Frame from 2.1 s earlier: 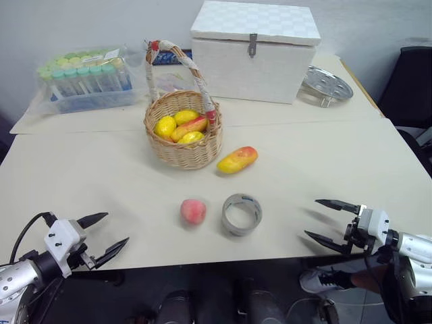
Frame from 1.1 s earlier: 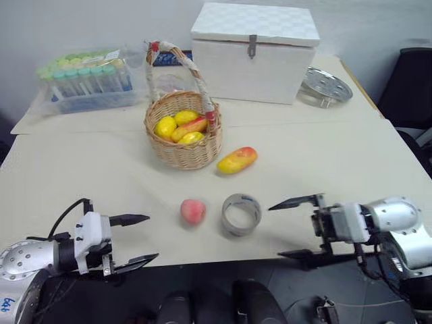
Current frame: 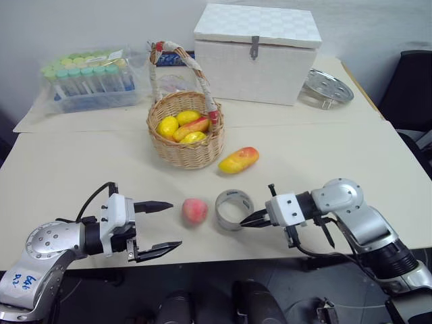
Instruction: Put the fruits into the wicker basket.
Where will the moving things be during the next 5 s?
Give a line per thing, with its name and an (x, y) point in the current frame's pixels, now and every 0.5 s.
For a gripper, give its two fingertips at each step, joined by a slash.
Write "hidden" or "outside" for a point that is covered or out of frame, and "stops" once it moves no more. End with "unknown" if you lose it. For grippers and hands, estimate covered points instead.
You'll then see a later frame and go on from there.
roll of clear tape: (234, 210) (233, 210) (257, 199) (298, 180) (339, 162) (342, 163) stops
pink peach: (193, 211) (193, 211) (192, 211) (191, 211) (190, 211) (192, 211) (196, 211) (198, 214) (206, 219) (204, 223) (197, 204)
left gripper: (173, 205)/(182, 242) (175, 209)/(183, 246) (183, 203)/(191, 242) (196, 192)/(203, 230) (209, 180)/(216, 219) (114, 209)/(129, 236) (115, 211)/(129, 239) (190, 202)/(194, 230) (180, 195)/(182, 207) (172, 183)/(172, 200) (186, 175)/(189, 205)
right gripper: (240, 223)/(241, 225) (234, 214)/(239, 231) (255, 199)/(260, 218) (291, 177)/(293, 196) (328, 155)/(327, 173) (296, 181)/(293, 216) (266, 212)/(265, 254) (273, 207)/(268, 246) (279, 202)/(270, 240) (282, 197)/(271, 234) (281, 187)/(270, 223)

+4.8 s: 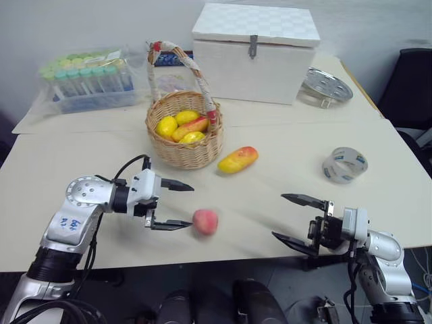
roll of clear tape: (344, 165) (345, 165) (347, 166) (348, 166) (346, 164) (344, 163) (342, 162) (332, 158) stops
pink peach: (205, 221) (184, 178) (163, 134) (155, 107) (169, 110) (177, 111) (173, 111) (164, 112) (164, 112) (162, 112) hidden
yellow-red mango: (238, 160) (239, 160) (241, 160) (241, 160) (239, 159) (237, 158) (233, 158) (227, 159) (221, 157) (189, 145) (157, 118)
wicker basket: (184, 119) (186, 119) (188, 118) (188, 118) (185, 118) (183, 117) (178, 117) (169, 117) stops
left gripper: (194, 190)/(193, 223) (174, 153)/(183, 178) (153, 116)/(172, 133) (142, 101)/(165, 113) (135, 136)/(152, 160) (131, 171)/(143, 201) (142, 180)/(156, 209) (152, 176)/(165, 206) (142, 177)/(157, 204) (117, 178)/(138, 199) (119, 168)/(142, 190)
right gripper: (281, 195)/(271, 232) (281, 174)/(267, 209) (280, 154)/(264, 187) (277, 140)/(259, 173) (294, 159)/(277, 190) (291, 166)/(280, 196) (231, 138)/(236, 168) (220, 149)/(229, 175) (215, 149)/(221, 170) (182, 131)/(185, 160) (155, 111)/(152, 133)

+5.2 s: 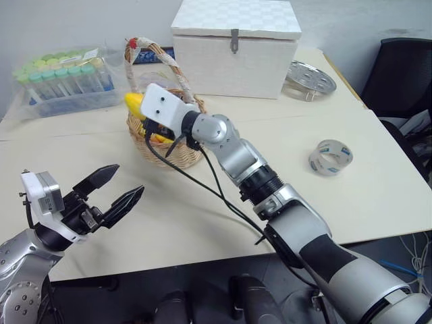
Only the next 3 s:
roll of clear tape: (332, 158) (332, 158) (332, 158) (335, 159) (339, 159) (340, 160) (345, 163)
pink peach: hidden (163, 110) (162, 110) (167, 111) (191, 110) (261, 103) (293, 103)
yellow-red mango: (144, 108) (156, 123) (157, 126) (162, 127) (187, 125) (254, 116) (286, 113)
wicker basket: (169, 117) (169, 117) (167, 117) (172, 118) (197, 117) (266, 111) (297, 111)
left gripper: (119, 165)/(144, 186) (124, 162)/(149, 184) (119, 166)/(142, 189) (121, 166)/(143, 190) (132, 166)/(153, 190) (149, 162)/(165, 187) (151, 161)/(166, 186)
right gripper: (144, 103)/(139, 122) (145, 103)/(139, 141) (195, 110)/(184, 140) (197, 104)/(187, 120) (211, 105)/(208, 110) (284, 102)/(280, 107) (323, 109)/(319, 113)

